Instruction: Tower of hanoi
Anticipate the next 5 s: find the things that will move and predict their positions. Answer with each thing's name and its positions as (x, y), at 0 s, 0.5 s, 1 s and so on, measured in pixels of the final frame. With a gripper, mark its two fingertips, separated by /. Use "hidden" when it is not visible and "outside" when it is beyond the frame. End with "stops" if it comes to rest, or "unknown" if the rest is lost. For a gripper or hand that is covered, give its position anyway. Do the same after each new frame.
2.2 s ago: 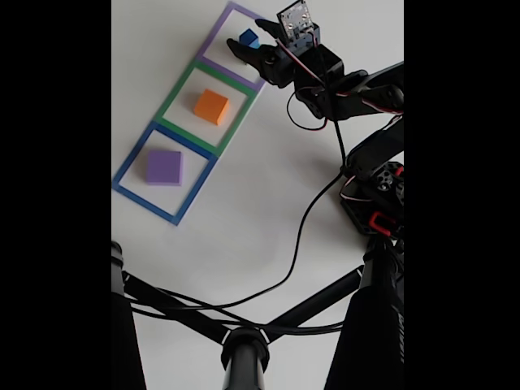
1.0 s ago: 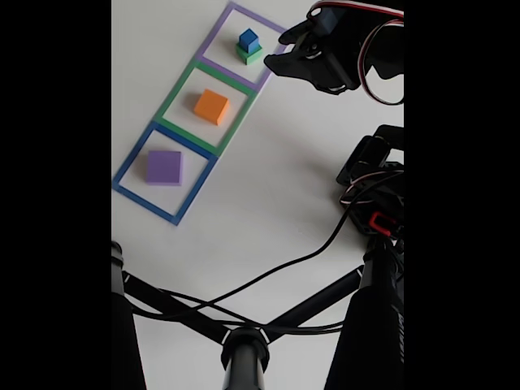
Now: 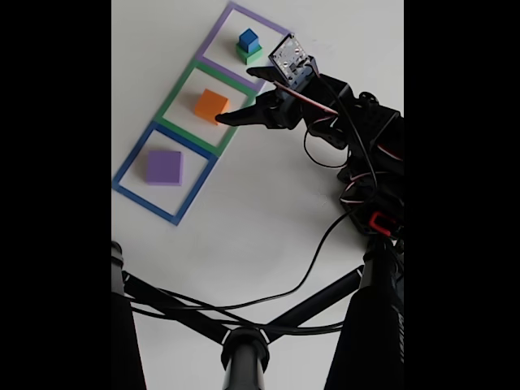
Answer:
orange cube: (211, 106) (211, 106) (211, 106) (211, 106) (211, 106) (212, 106) (212, 104) (204, 96) (199, 72) (205, 66) (200, 103)
black robot gripper: (216, 118)/(247, 71) (208, 121)/(236, 73) (201, 124)/(227, 77) (200, 127)/(225, 83) (199, 130)/(223, 89) (201, 126)/(221, 92) (202, 119)/(220, 92) (195, 111)/(213, 85) (190, 89)/(211, 56) (197, 88)/(218, 44) (194, 128)/(208, 79)

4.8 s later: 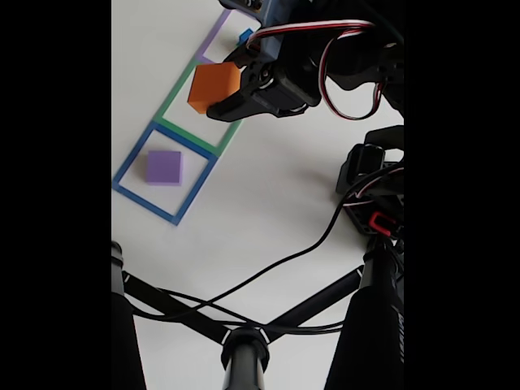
orange cube: (214, 88) (179, 127) (162, 153) (161, 159) (163, 161) (163, 163) stops
black robot gripper: (207, 113)/(224, 63) (174, 150)/(184, 103) (158, 172)/(166, 133) (157, 176)/(164, 141) (158, 177)/(165, 144) (159, 179)/(165, 146) (158, 181)/(163, 148) (153, 187)/(159, 145) (155, 153)/(162, 117) (205, 73)/(213, 56) (278, 15)/(286, 7)

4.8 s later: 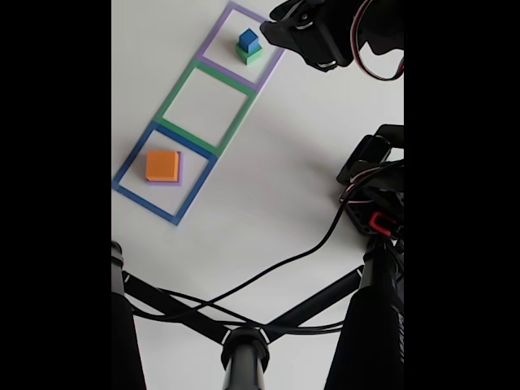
small blue cube: (249, 41) (249, 41) (249, 41) (249, 41) (249, 41) (249, 41) (249, 41) (251, 39) (248, 32) (246, 7) (255, 36)
black robot gripper: (261, 28)/(270, 15) (293, 5)/(304, 0) (280, 14)/(312, 2) (260, 32)/(294, 14) (246, 43)/(280, 22) (240, 44)/(270, 26) (234, 45)/(260, 29) (238, 43)/(258, 31) (238, 37)/(255, 25) (237, 14)/(255, 5) (244, 48)/(262, 25)

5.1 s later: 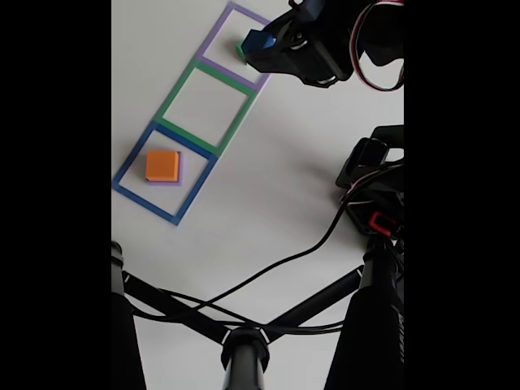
small blue cube: (257, 45) (225, 65) (215, 97) (218, 106) stops
black robot gripper: (245, 58)/(263, 32) (216, 76)/(231, 53) (207, 103)/(219, 86) (210, 112)/(220, 97) (206, 115)/(217, 98) (196, 109)/(215, 82) (212, 85)/(231, 57) (268, 31)/(274, 20) (282, 31)/(295, 12) (261, 39)/(290, 17) (244, 53)/(281, 29)

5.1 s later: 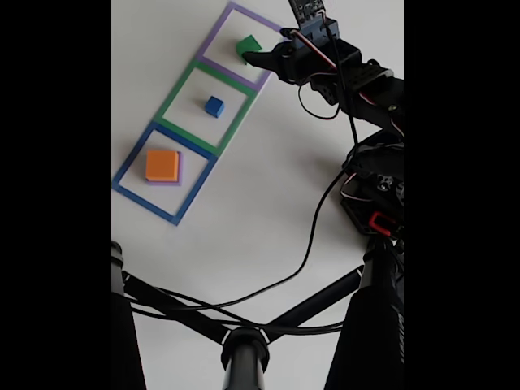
green cube: (249, 50) (249, 50) (250, 49) (252, 48) (252, 44) (249, 23) (255, 14) (241, 50) (212, 100) (186, 139) (161, 158)
black robot gripper: (243, 55)/(280, 31) (238, 61)/(274, 37) (238, 58)/(269, 38) (239, 54)/(264, 38) (238, 49)/(260, 35) (235, 29)/(258, 13) (241, 27)/(265, 3) (229, 67)/(248, 33) (202, 119)/(214, 81) (178, 158)/(183, 121) (152, 174)/(157, 143)

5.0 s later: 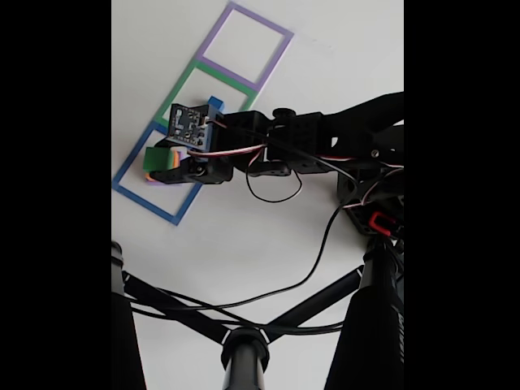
black robot gripper: (150, 175)/(155, 145) (145, 177)/(149, 148) (150, 173)/(155, 145) (151, 180)/(156, 147) (173, 153)/(180, 122) (211, 103)/(218, 81) (248, 53)/(256, 40) (241, 65)/(254, 46) (223, 93)/(243, 64) (208, 116)/(233, 80) (204, 124)/(226, 87)

